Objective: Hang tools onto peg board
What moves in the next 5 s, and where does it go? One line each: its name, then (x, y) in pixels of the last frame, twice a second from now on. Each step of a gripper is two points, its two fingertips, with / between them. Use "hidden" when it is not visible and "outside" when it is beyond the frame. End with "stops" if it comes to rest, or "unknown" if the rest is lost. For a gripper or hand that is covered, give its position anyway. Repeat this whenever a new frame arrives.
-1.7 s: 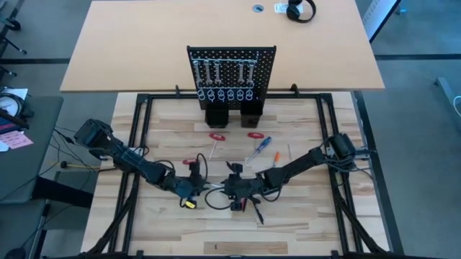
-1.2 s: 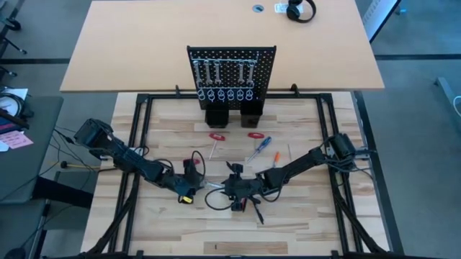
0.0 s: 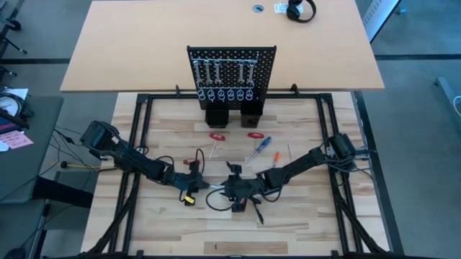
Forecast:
silver combination wrench: (218, 189) (218, 190) (217, 191) (216, 192) (215, 193) (214, 195) (213, 195) (212, 195) (213, 195) (215, 190) (218, 174)
left gripper: (210, 184)/(209, 187) (211, 187)/(210, 189) (207, 188)/(206, 191) (203, 189)/(202, 193) (203, 191)/(202, 197) (203, 192)/(202, 200) (203, 193)/(202, 201) (202, 193)/(202, 201) (201, 190)/(201, 198) (196, 180)/(195, 188) (194, 180)/(195, 188)
right gripper: (220, 184)/(219, 194) (218, 182)/(218, 195) (216, 185)/(217, 197) (215, 187)/(217, 199) (215, 187)/(217, 199) (215, 187)/(217, 199) (215, 187)/(216, 199) (215, 187)/(215, 199) (215, 193)/(215, 197) (216, 189)/(216, 192) (221, 175)/(221, 177)

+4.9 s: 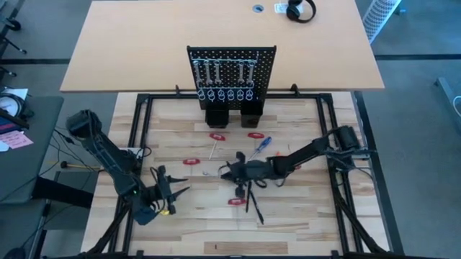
silver combination wrench: (217, 175) (225, 172) (238, 167) (242, 161) (238, 157) (238, 157) (237, 157) (234, 153) (232, 150) stops
left gripper: (189, 179)/(190, 187) (214, 183)/(214, 192) (228, 168)/(227, 178) (231, 157)/(231, 168) (236, 151)/(236, 164) (238, 153)/(238, 159) (239, 154)/(239, 158) (237, 151)/(237, 153) (237, 149)/(237, 151) (237, 148)/(237, 152) (236, 145)/(237, 154)
right gripper: (220, 176)/(220, 178) (226, 172)/(226, 175) (238, 167)/(238, 169) (241, 162)/(241, 164) (238, 157)/(238, 159) (238, 157)/(238, 159) (237, 156)/(237, 159) (237, 153)/(237, 161) (233, 153)/(233, 161) (228, 156)/(228, 160) (228, 156)/(228, 159)

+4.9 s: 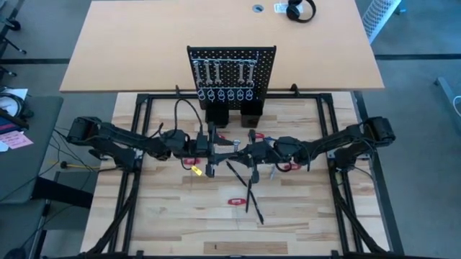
silver combination wrench: (236, 149) (236, 150) (237, 150) (232, 134) (225, 100) (226, 87) (227, 85) (225, 82) (224, 80) (226, 79) (227, 76)
left gripper: (236, 144)/(237, 154) (238, 148)/(237, 156) (239, 152)/(238, 156) (235, 138)/(234, 141) (228, 107)/(228, 110) (230, 95)/(230, 97) (231, 93)/(231, 95) (229, 88)/(229, 91) (227, 86)/(227, 88) (229, 90)/(229, 93) (231, 99)/(230, 105)
right gripper: (228, 156)/(228, 159) (228, 157)/(228, 159) (228, 156)/(228, 160) (242, 147)/(241, 155) (252, 146)/(252, 156) (254, 150)/(254, 159) stops

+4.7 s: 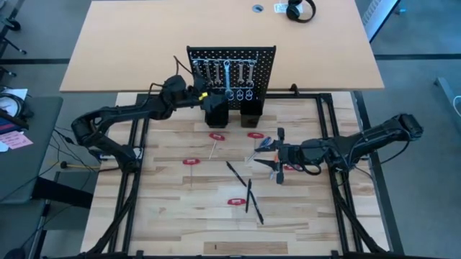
red T-handle hex key: (192, 170) (192, 170) (192, 170) (192, 170) (192, 170) (192, 170) (192, 170) (192, 170) (192, 170) (196, 166) (197, 142)
left gripper: (230, 94)/(230, 97) (231, 102)/(230, 111) (224, 121)/(225, 129) (207, 137)/(210, 145) (209, 148)/(213, 156) (206, 155)/(210, 163) (191, 161)/(195, 168) (184, 163)/(187, 170) (189, 163)/(189, 169) (193, 159)/(193, 161) (194, 135)/(195, 137)
right gripper: (254, 150)/(254, 160) (254, 150)/(254, 160) (256, 154)/(255, 163) (251, 161)/(251, 171) (259, 166)/(260, 175) (261, 168)/(261, 177) (252, 169)/(253, 177) (246, 169)/(248, 178) stops

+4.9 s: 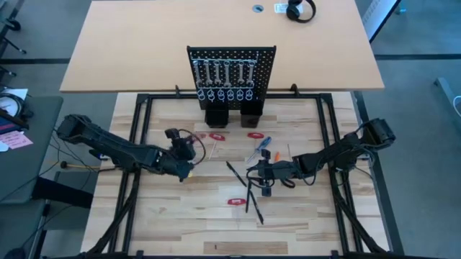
red T-handle hex key: (197, 146) (195, 128) (193, 111) (193, 95) (202, 87) (200, 81) (196, 79) (197, 80) stops
left gripper: (194, 138)/(196, 140) (190, 121)/(192, 124) (186, 105)/(188, 107) (184, 90)/(186, 93) (192, 81)/(194, 83) (189, 75)/(192, 77) stops

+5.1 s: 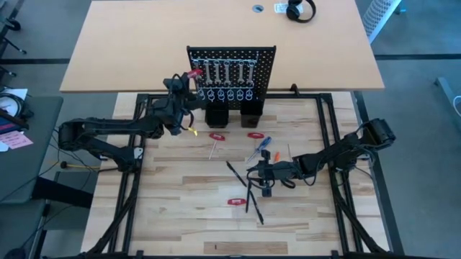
red T-handle hex key: (197, 82) (198, 86) (199, 89) (200, 86) (205, 94) (207, 116) (210, 138) (205, 147) (205, 147) (206, 132) (207, 117)
left gripper: (187, 74)/(189, 76) (189, 78)/(191, 80) (190, 82)/(192, 84) (189, 78)/(192, 80) (196, 86)/(198, 89) (198, 108)/(200, 111) (200, 130)/(202, 133) (195, 140)/(197, 142) (195, 139)/(197, 142) (188, 137)/(191, 141) (181, 134)/(186, 141)
right gripper: (246, 170)/(248, 178) (246, 170)/(248, 178) (246, 170)/(248, 178) (246, 170)/(248, 178) (246, 170)/(247, 178) (242, 159)/(243, 170) (238, 148)/(238, 161) (207, 129)/(206, 143) (200, 137)/(199, 149) (204, 124)/(202, 132) (207, 111)/(206, 116)

